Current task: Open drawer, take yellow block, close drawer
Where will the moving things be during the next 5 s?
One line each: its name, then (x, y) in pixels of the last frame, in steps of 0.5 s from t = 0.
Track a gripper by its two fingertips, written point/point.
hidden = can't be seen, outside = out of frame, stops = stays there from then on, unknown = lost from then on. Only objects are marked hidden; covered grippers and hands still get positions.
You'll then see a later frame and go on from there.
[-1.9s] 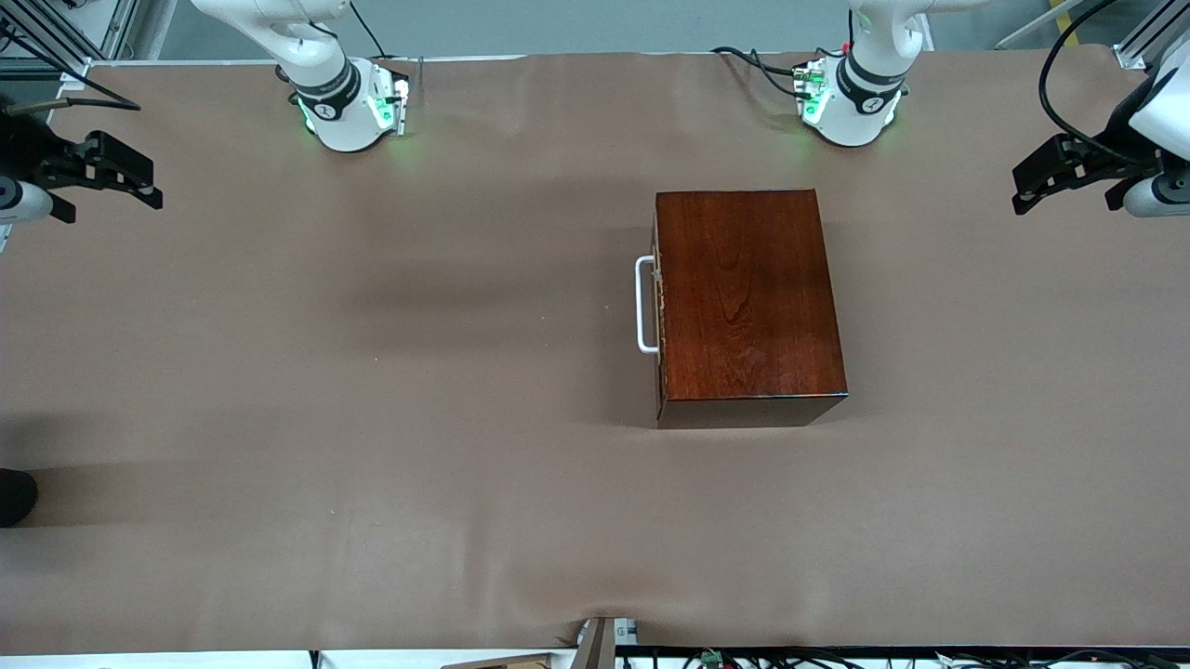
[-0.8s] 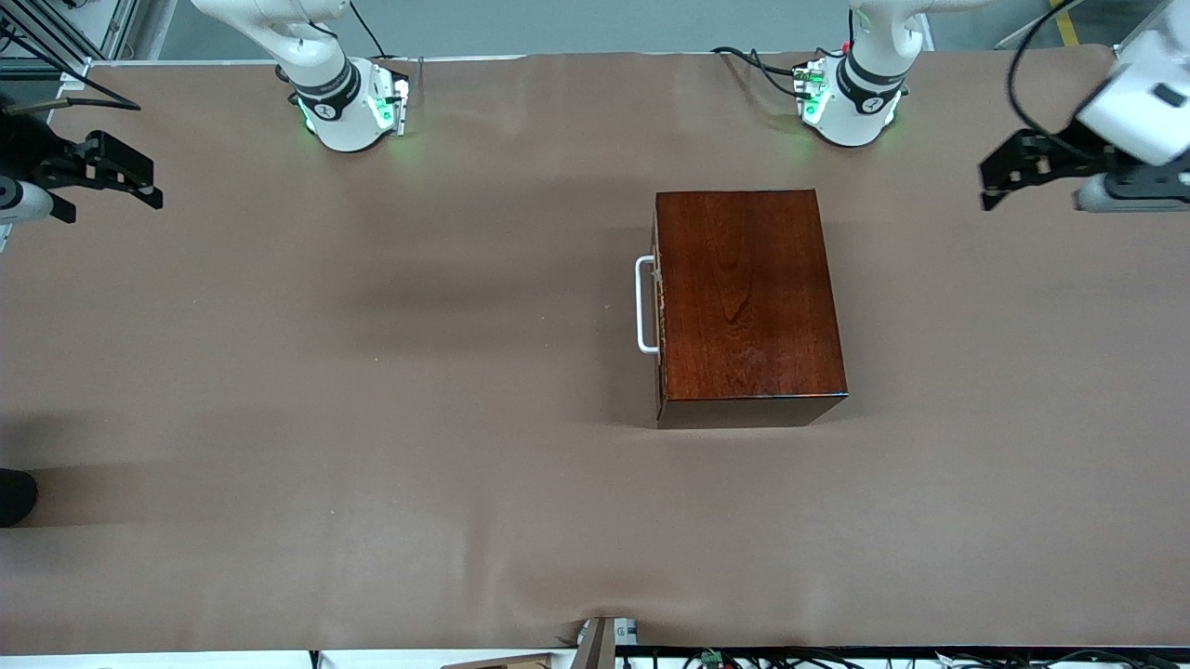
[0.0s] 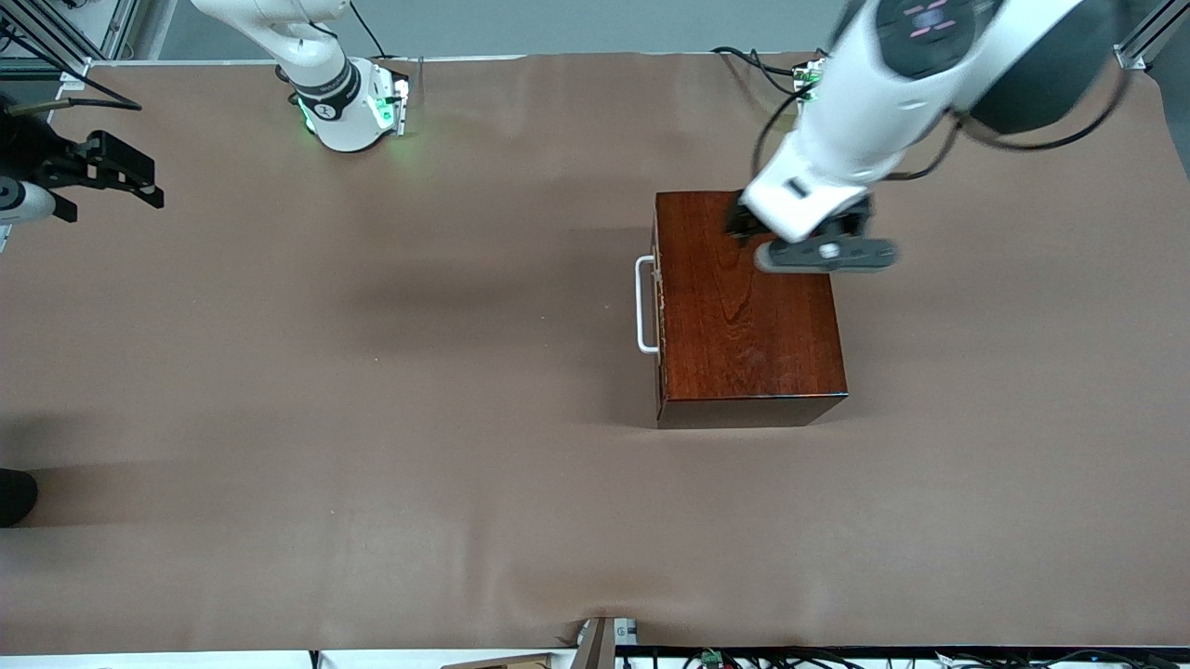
wooden drawer with white handle: (729, 307) (729, 307) (729, 307) (729, 307) (729, 307) (729, 307) (729, 307) (729, 307) (717, 307) (699, 307) (687, 307)
robot's left gripper: (739, 242)/(811, 243) (627, 283)/(692, 277) (577, 302)/(635, 291) (585, 320)/(639, 308) (585, 321)/(637, 313) (589, 319)/(641, 315) (594, 317)/(644, 313) (589, 321)/(639, 316) (576, 324)/(627, 316) (557, 325)/(608, 316) (545, 325)/(596, 316)

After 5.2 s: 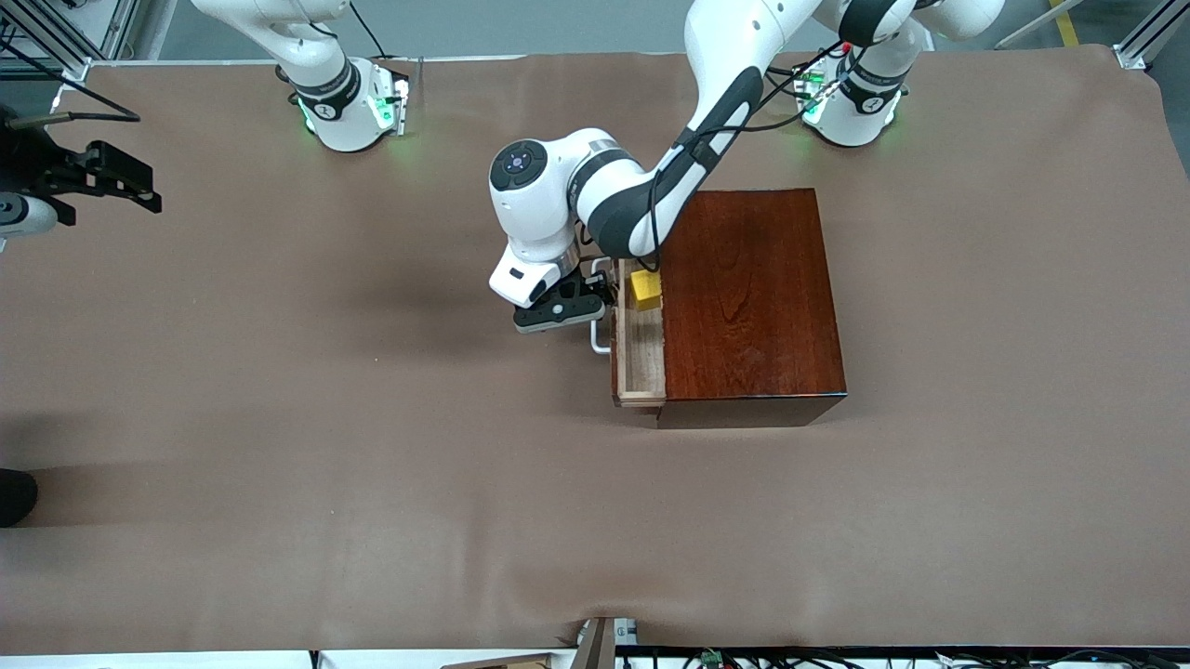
wooden drawer with white handle: (684, 307) (671, 307) (651, 307) stops
yellow block: (647, 288) (633, 288) (614, 288) stops
robot's left gripper: (543, 326)/(594, 316) (530, 327)/(581, 316) (508, 326)/(559, 316) (508, 327)/(559, 316) (507, 325)/(559, 314) (497, 304)/(548, 292) (503, 266)/(561, 251) (616, 265)/(683, 244) (751, 278)/(827, 260) (878, 267)/(960, 257) (970, 239)/(1052, 235)
robot's right gripper: (77, 217)/(157, 206) (84, 217)/(160, 218) (103, 209)/(173, 226) (144, 205)/(207, 230) (177, 208)/(237, 233) (207, 233)/(265, 257) (245, 232)/(301, 261) (342, 225)/(392, 264) (412, 219)/(453, 267) (500, 228)/(528, 280) (546, 233)/(568, 286)

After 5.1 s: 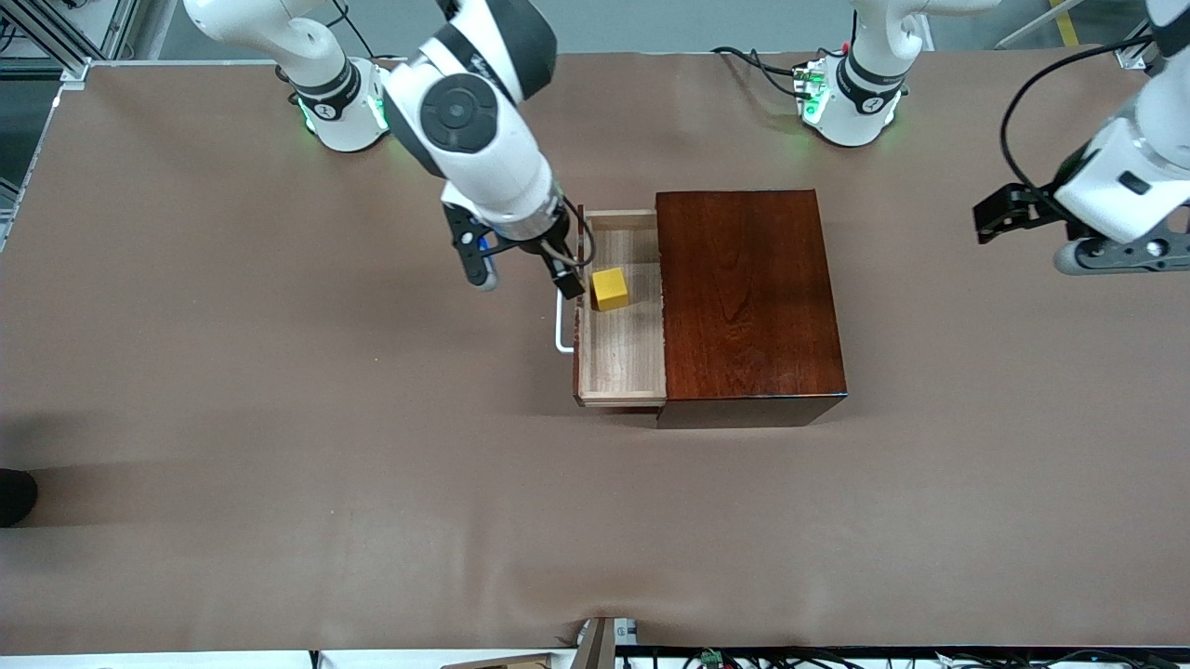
yellow block: (610, 288) (610, 288) (610, 288) (610, 290) (610, 292) (611, 292) (595, 303) (560, 319) (500, 336) (421, 350) (355, 350)
robot's left gripper: (980, 237)/(1062, 234) (1020, 246)/(1102, 239) (1017, 242)/(1098, 241) (1021, 244)/(1104, 243) (1006, 234)/(1088, 234) (1004, 224)/(1086, 224) (1006, 227)/(1086, 226) (986, 226)/(1064, 220) (819, 230)/(889, 213) (659, 261)/(719, 237) (555, 305)/(605, 273)
robot's right gripper: (553, 233)/(575, 286) (584, 234)/(605, 284) (603, 235)/(622, 284) (602, 255)/(620, 302) (606, 266)/(619, 305) (612, 275)/(622, 303) (606, 281)/(614, 311) (562, 295)/(572, 328) (502, 314)/(519, 346) (402, 338)/(427, 363) (340, 339)/(369, 358)

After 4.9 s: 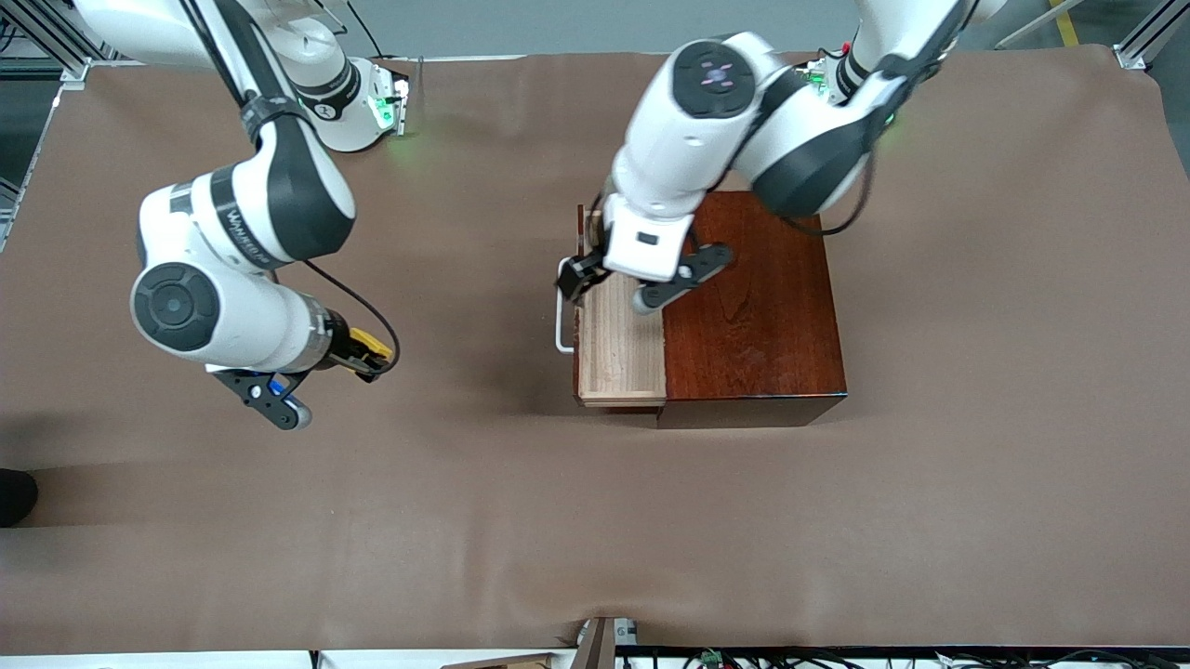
wooden drawer with white handle: (647, 307) (647, 307) (647, 307) (647, 307) (670, 307) (686, 307) (709, 307) (724, 307) stops
yellow block: (366, 349) (320, 354) (276, 348) (241, 346) (251, 339) (260, 338) stops
robot's left gripper: (576, 297)/(627, 267) (512, 319)/(556, 287) (504, 336)/(540, 302) (515, 335)/(549, 300) (537, 338)/(568, 301) (555, 339)/(584, 299) (583, 341)/(608, 298) (606, 338)/(628, 292) (609, 338)/(630, 292) (582, 340)/(609, 296) (609, 337)/(650, 293)
robot's right gripper: (351, 339)/(379, 360) (304, 343)/(335, 357) (264, 338)/(295, 345) (218, 341)/(246, 344) (236, 336)/(263, 338) (243, 332)/(270, 334) (248, 334)/(274, 336) (233, 333)/(278, 337) (219, 346)/(269, 346) (175, 336)/(232, 334) (147, 319)/(212, 314)

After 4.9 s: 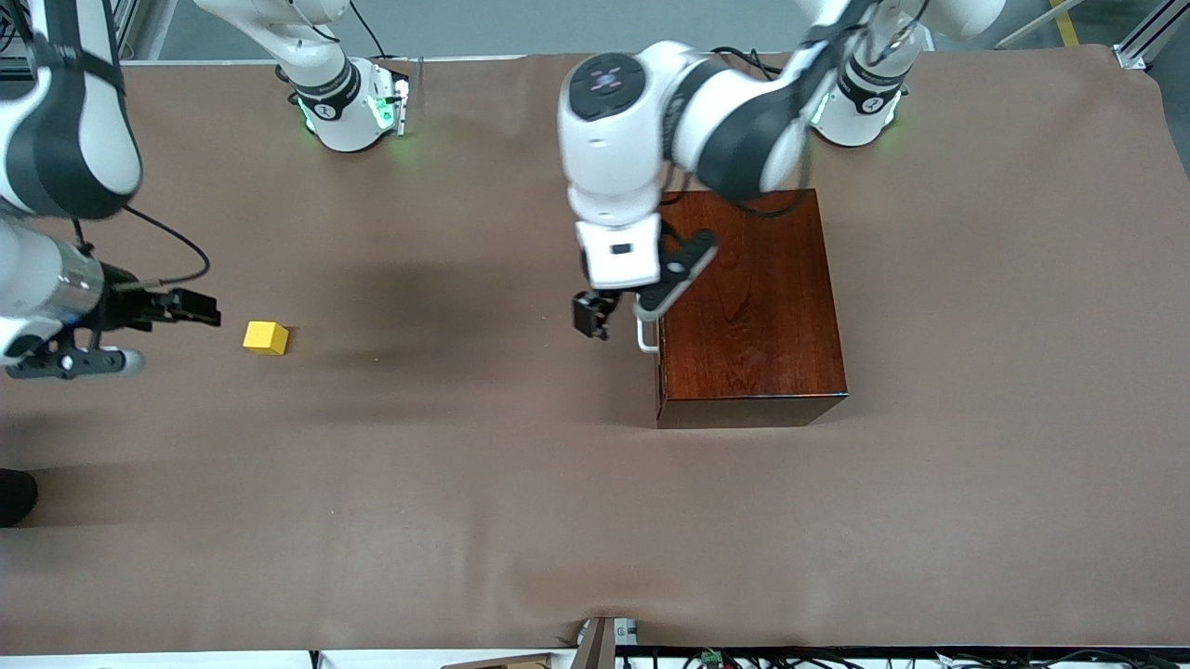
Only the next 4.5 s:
robot's left gripper: (600, 335)/(640, 291) (685, 336)/(737, 295) (799, 314)/(861, 283) (884, 290)/(956, 274) (963, 268)/(1042, 257) (976, 261)/(1058, 253) (971, 240)/(1055, 234) (973, 232)/(1055, 226) (981, 224)/(1062, 222) (985, 223)/(1067, 224)
robot's right gripper: (152, 324)/(215, 319) (125, 276)/(193, 268) (95, 228)/(171, 218) (127, 212)/(204, 207) (90, 215)/(171, 211) (81, 215)/(163, 212) (71, 216)/(153, 214) (63, 216)/(144, 215) stops

